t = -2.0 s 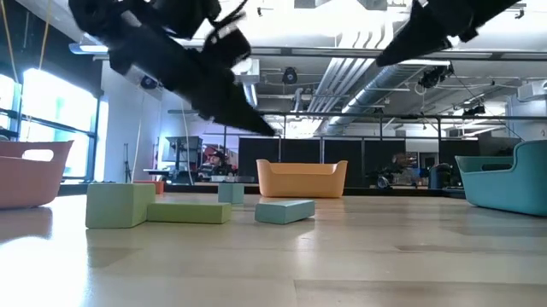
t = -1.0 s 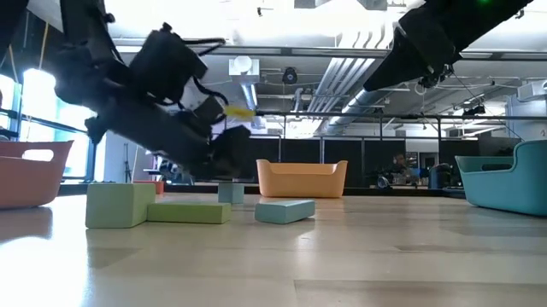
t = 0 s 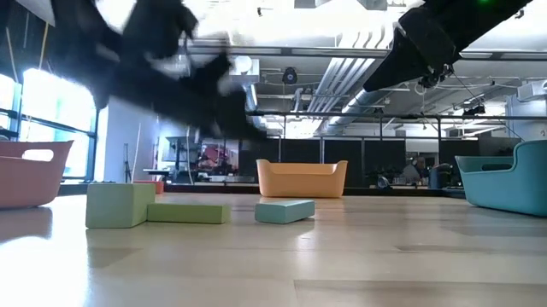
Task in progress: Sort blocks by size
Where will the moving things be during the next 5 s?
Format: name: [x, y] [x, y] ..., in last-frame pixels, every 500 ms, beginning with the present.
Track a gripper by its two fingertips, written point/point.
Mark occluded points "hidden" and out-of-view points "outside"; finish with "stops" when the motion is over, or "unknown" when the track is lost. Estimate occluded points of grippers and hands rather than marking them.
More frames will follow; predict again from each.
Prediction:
red block: [149, 188] [149, 188] [149, 188] [149, 188] [149, 188] [149, 188] [149, 188] [149, 188] [149, 188] [163, 188] [232, 193]
robot's left gripper: [264, 144]/[269, 144] outside [114, 69]/[102, 54] outside outside outside [126, 84]/[138, 79] [196, 111]/[206, 110] [169, 153]/[180, 155] [148, 176]/[158, 180] [200, 182]/[208, 179]

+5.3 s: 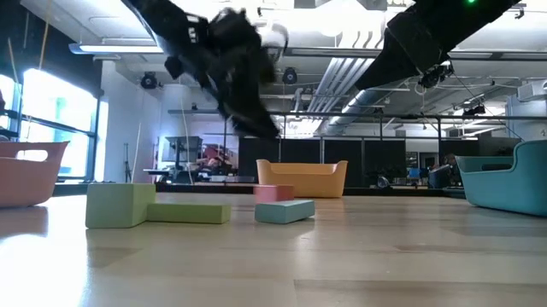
red block: [273, 195] [290, 197] [306, 198] [309, 198] [333, 175] [365, 142] [364, 137] [366, 130] [369, 125] [374, 130] hidden
robot's left gripper: [277, 145]/[276, 136] [318, 130]/[314, 127] [326, 188]/[316, 197] [309, 212]/[300, 216] [348, 193]/[348, 191] [376, 153]/[378, 144] [377, 148]/[378, 136] [380, 141]/[380, 129] [383, 136]/[384, 123] [384, 138]/[386, 111] [380, 134]/[383, 109]
robot's right gripper: [358, 86]/[366, 81] [369, 79]/[376, 72] [381, 58]/[387, 55] [384, 64]/[390, 61] [399, 122]/[400, 120] [411, 146]/[388, 129] [398, 133]/[379, 117] [396, 130]/[375, 115] [390, 134]/[365, 116] [386, 129]/[373, 122] [509, 104]/[505, 105]

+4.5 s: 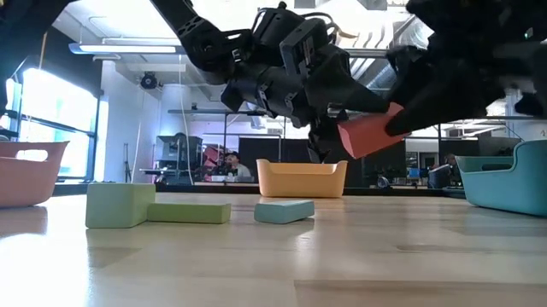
robot's left gripper: [384, 138]/[386, 111] [380, 134]/[383, 109] [393, 131]/[397, 110] [392, 131]/[397, 110] [392, 132]/[396, 110] [393, 132]/[397, 110] [393, 131]/[397, 109] [393, 132]/[397, 110] [393, 132]/[397, 110] [392, 134]/[398, 113] [380, 62]/[383, 39]
robot's right gripper: [386, 129]/[373, 122] [509, 104]/[505, 105] outside outside outside outside outside outside [528, 163]/[539, 152] [518, 160]/[528, 150] [430, 89]/[442, 91]

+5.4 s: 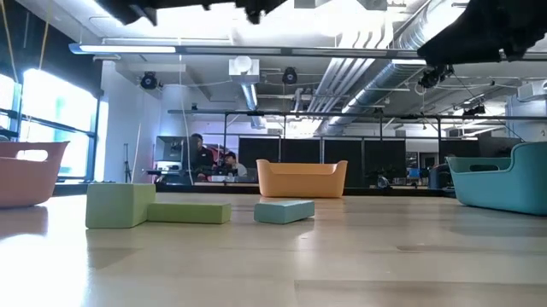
flat blue block: [285, 211] [285, 211] [285, 211] [283, 210] [279, 207] [280, 205] [283, 203] [297, 202] [297, 198] hidden [300, 165]
robot's left gripper: outside [288, 41]/[293, 24] [266, 65]/[272, 53] [243, 72]/[251, 64] [243, 75]/[251, 67] [242, 79]/[250, 71] [242, 78]/[250, 71] [242, 78]/[250, 71] [238, 81]/[246, 75] [228, 81]/[237, 79] [227, 83]/[238, 80]
robot's right gripper: [418, 53]/[426, 60] [387, 65]/[383, 73] [317, 139]/[304, 138] [295, 206]/[269, 198] [288, 221]/[265, 220] [291, 167]/[276, 168] [284, 197]/[268, 192] [297, 209]/[282, 205] [284, 200]/[281, 199] [294, 148]/[299, 149] [284, 172]/[288, 172]

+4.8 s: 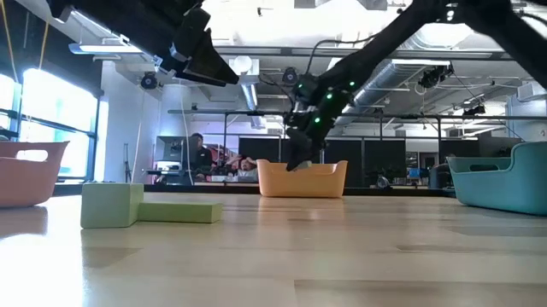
large green block: [112, 206] [112, 206] [112, 206] [112, 206] [112, 206] [127, 206] [164, 206] [200, 206] [217, 137] [245, 65] [299, 78]
flat green block: [179, 212] [179, 212] [179, 212] [179, 212] [179, 212] [188, 212] [212, 211] [236, 211] [241, 211] stops
robot's left gripper: [227, 82]/[238, 80] [227, 83]/[238, 80] [220, 82]/[229, 77] [215, 66]/[218, 52] [146, 109]/[94, 100] [143, 168]/[112, 179] [197, 210]/[176, 221] [217, 217]/[201, 230] [229, 158]/[224, 158] [252, 73]/[252, 64] [261, 64]/[261, 52]
robot's right gripper: [289, 167]/[293, 168] [285, 172]/[291, 171] [293, 133]/[296, 132] [333, 77]/[331, 84] [362, 57]/[359, 65] [358, 61]/[356, 69] [358, 62]/[356, 69] [359, 65]/[356, 73] [368, 40]/[360, 46] [291, 71]/[279, 56] [258, 77]/[247, 49]

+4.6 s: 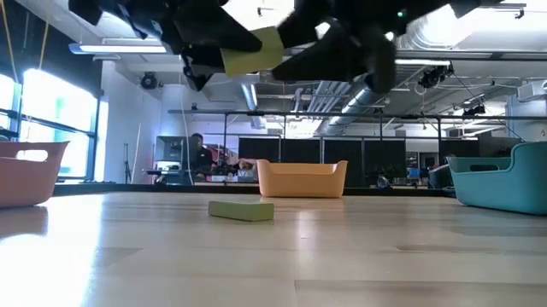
large green block: [251, 51] [311, 85] [371, 118] [503, 150] [509, 164] [509, 170] [508, 174] [506, 178] [508, 179] stops
robot's left gripper: [258, 66]/[258, 55] [261, 67]/[260, 51] [257, 86]/[260, 69] [257, 87]/[260, 71] [258, 88]/[261, 73] [272, 109]/[276, 95] [274, 106]/[277, 92] stops
robot's right gripper: [278, 74]/[266, 52] [257, 74]/[248, 52] [340, 122]/[333, 114] [510, 144]/[517, 137] [526, 165]/[537, 157] [515, 175]/[526, 163] [518, 143]/[527, 130] [505, 152]/[513, 141] [481, 159]/[488, 152] [505, 168]/[508, 163] [529, 169]/[530, 166]

